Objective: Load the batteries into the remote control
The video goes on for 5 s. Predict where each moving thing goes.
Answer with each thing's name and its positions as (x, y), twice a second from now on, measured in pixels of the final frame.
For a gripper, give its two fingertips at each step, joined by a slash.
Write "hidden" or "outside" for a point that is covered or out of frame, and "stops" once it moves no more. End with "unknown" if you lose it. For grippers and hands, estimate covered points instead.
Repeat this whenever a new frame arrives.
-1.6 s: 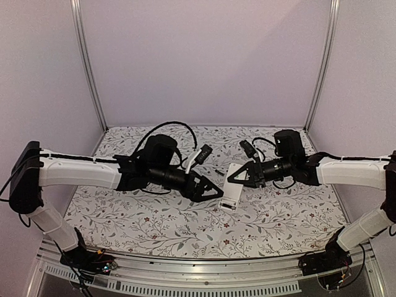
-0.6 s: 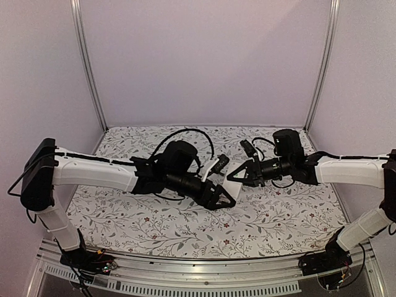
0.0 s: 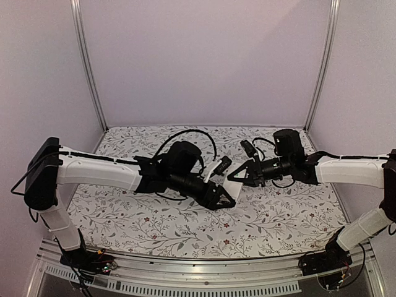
white remote control: (233, 185) (234, 184) (235, 182) (236, 179) (239, 180) (246, 181) (256, 181) (267, 180) (271, 182) stops
robot's left gripper: (227, 200)/(235, 205) (228, 201)/(234, 205) (228, 199)/(234, 203) (208, 163)/(220, 184) (204, 175)/(217, 195) (194, 179)/(212, 192) (201, 196)/(210, 203) (222, 191)/(227, 199) (228, 204)/(231, 210) (215, 204)/(215, 205) (206, 198)/(206, 198)
robot's right gripper: (229, 178)/(230, 179) (230, 178)/(230, 179) (232, 173)/(232, 174) (233, 171)/(234, 173) (237, 173)/(239, 174) (242, 182)/(244, 181) (247, 179)/(249, 178) (265, 175)/(267, 174) (268, 176)/(270, 176) stops

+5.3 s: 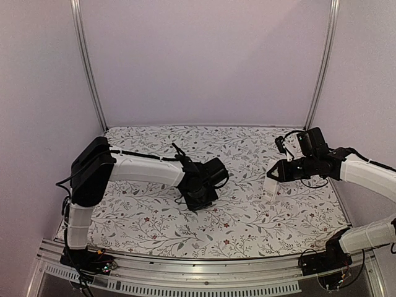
white remote control: (271, 182) (270, 181) (269, 178) (267, 179) (267, 180) (265, 180) (262, 184) (257, 187) (248, 189) (240, 189) (239, 189)
robot's left gripper: (204, 204)/(205, 204) (189, 198)/(213, 193) (204, 162)/(216, 184) (209, 185)/(205, 204) (211, 195)/(205, 209) (206, 204)/(205, 208) (204, 213)/(202, 219) (206, 217)/(205, 218) (235, 202)/(235, 203) (242, 208)/(241, 209) (241, 206)/(241, 208)
robot's right gripper: (268, 174)/(271, 174) (267, 174)/(269, 174) (266, 171)/(268, 171) (264, 172)/(266, 172) (264, 172)/(266, 172) (263, 174)/(265, 174) (258, 179)/(260, 179) (256, 180)/(258, 180) (242, 183)/(243, 184) (235, 183)/(236, 183) (234, 183)/(235, 183)

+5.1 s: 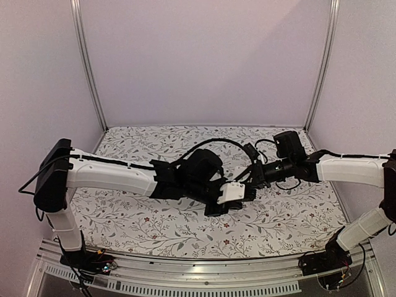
robot's left gripper: (240, 206)/(240, 208) (237, 205)/(237, 210) (236, 203)/(235, 212) (234, 199)/(233, 212) (234, 199)/(232, 213) (216, 165)/(224, 195) (215, 192)/(228, 201) (225, 204)/(237, 208) (227, 204)/(238, 207) (228, 205)/(236, 207) (228, 203)/(236, 204)

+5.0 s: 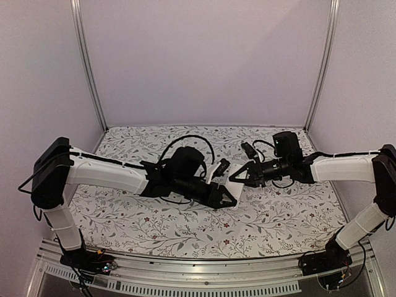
white remote control: (234, 187) (234, 182) (235, 177) (238, 170) (245, 162) (251, 157) (251, 157) (252, 157) (253, 157) (255, 158) (267, 160)
small black battery: hidden hidden hidden (230, 188) (236, 178) (241, 173) hidden hidden hidden hidden (257, 174)
robot's left gripper: (228, 202)/(236, 204) (231, 199)/(237, 201) (233, 195)/(236, 197) (226, 194)/(235, 199) (216, 181)/(230, 177) (225, 173)/(237, 168) (234, 173)/(244, 168) (237, 175)/(245, 171) (238, 176)/(245, 173) (229, 175)/(245, 173) (209, 148)/(230, 149)
robot's right gripper: (230, 179)/(231, 181) (232, 174)/(233, 176) (233, 168)/(233, 170) (234, 167)/(234, 169) (244, 153)/(245, 154) (250, 149)/(251, 150) (249, 149)/(250, 150) (249, 149)/(251, 150) (251, 149)/(252, 150) (253, 150)/(254, 150) (266, 152)/(267, 153)

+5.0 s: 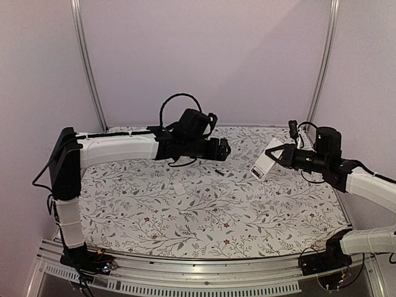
white remote control: (267, 160) (271, 164) (271, 165) (270, 165) (270, 165) (269, 166) (269, 167) (268, 172) (257, 179) (244, 185) (237, 187)
small black battery: (257, 174) (260, 178) (260, 179) (260, 179) (260, 180) (259, 181) (259, 182) (258, 187) (248, 195) (236, 202) (229, 203)
small black battery: (220, 173) (220, 173) (220, 173) (220, 173) (220, 173) (221, 176) (222, 179) (216, 190) (220, 192) hidden hidden
robot's left gripper: (208, 149)/(229, 151) (209, 161)/(226, 162) (211, 159)/(226, 166) (209, 161)/(214, 173) (216, 168)/(217, 181) (217, 174)/(217, 180) (220, 179)/(220, 181) (215, 189)/(215, 190) (216, 186)/(216, 188) (221, 192)/(221, 194) (221, 198)/(221, 200)
robot's right gripper: (267, 152)/(268, 153) (270, 156)/(272, 157) (271, 157)/(272, 158) (270, 158)/(272, 158) (270, 158)/(271, 159) (269, 159)/(270, 160) (269, 160)/(270, 161) (268, 164)/(269, 165) (259, 173)/(260, 174) (241, 178)/(241, 180) (232, 180)/(233, 182)

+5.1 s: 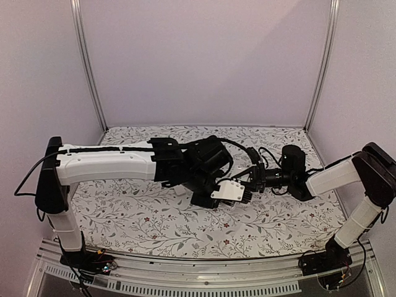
white remote control: (237, 187) (237, 187) (237, 187) (236, 187) (236, 171) (235, 165) (235, 165) (235, 165) (235, 165) (234, 168) (233, 170)
small black battery: (229, 203) hidden hidden (227, 202) (225, 186) (223, 178) (223, 178) (223, 179) (223, 179) (224, 182) (224, 185)
small black battery: hidden hidden hidden (228, 200) (227, 183) (225, 176) (225, 176) (225, 177) (225, 177) (226, 180) (225, 183)
robot's left gripper: (222, 198)/(222, 200) (222, 198)/(222, 200) (224, 195)/(221, 202) (223, 189)/(219, 203) (197, 157)/(209, 183) (201, 151)/(212, 160) (208, 157)/(216, 166) (214, 162)/(220, 170) (213, 160)/(221, 169) (198, 149)/(210, 160) (212, 167)/(218, 169)
robot's right gripper: (232, 180)/(232, 182) (231, 180)/(232, 181) (231, 180)/(232, 182) (232, 179)/(232, 181) (235, 163)/(235, 164) (234, 156)/(234, 158) (234, 156)/(234, 158) (234, 157)/(234, 158) (234, 157)/(234, 158) (234, 158)/(234, 160) (229, 161)/(229, 163)

